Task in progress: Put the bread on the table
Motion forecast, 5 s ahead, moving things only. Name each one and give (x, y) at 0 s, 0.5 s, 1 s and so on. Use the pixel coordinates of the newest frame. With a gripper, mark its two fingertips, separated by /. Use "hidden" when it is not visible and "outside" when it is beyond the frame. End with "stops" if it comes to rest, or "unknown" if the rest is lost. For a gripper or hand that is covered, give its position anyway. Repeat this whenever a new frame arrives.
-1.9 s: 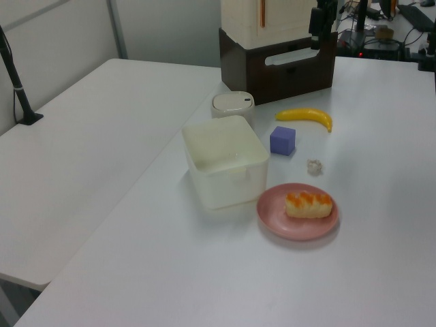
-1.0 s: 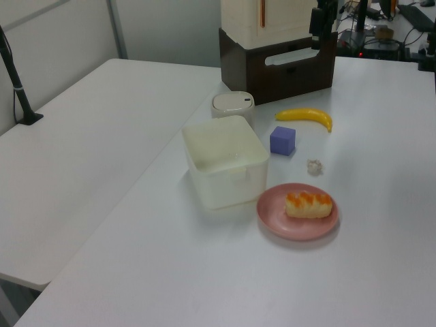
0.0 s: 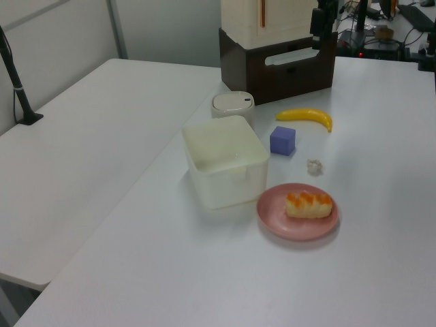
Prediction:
golden bread roll: (309, 205) (309, 205) (309, 205) (309, 205) (309, 205) (309, 205) (309, 205) (309, 205) (308, 202) (316, 183) (329, 154)
gripper: (328, 39)/(317, 50) (328, 40)/(318, 51) (329, 58)/(323, 74) (340, 88)/(351, 107) (337, 116)/(350, 139) (314, 161)/(316, 189) (313, 182)/(313, 211) (312, 186)/(311, 214) (312, 196)/(312, 210) (313, 182)/(315, 186) (332, 156)/(335, 158)

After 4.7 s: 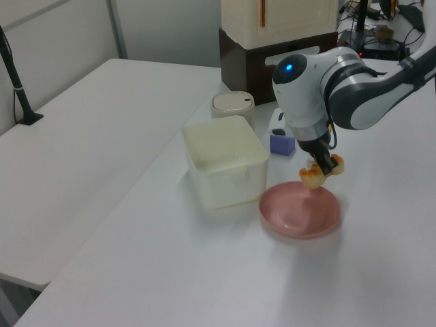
golden bread roll: (322, 171) (335, 138) (347, 116) (350, 124) (344, 125) stops
gripper: (325, 169)/(328, 171) (338, 137)/(341, 138) (350, 113)/(353, 114) (350, 109)/(359, 115) (339, 99)/(355, 113) (328, 74)/(331, 92) (329, 44)/(321, 57) (329, 36)/(313, 46) (329, 23)/(311, 33) (332, 21)/(314, 30) (337, 27)/(321, 37)

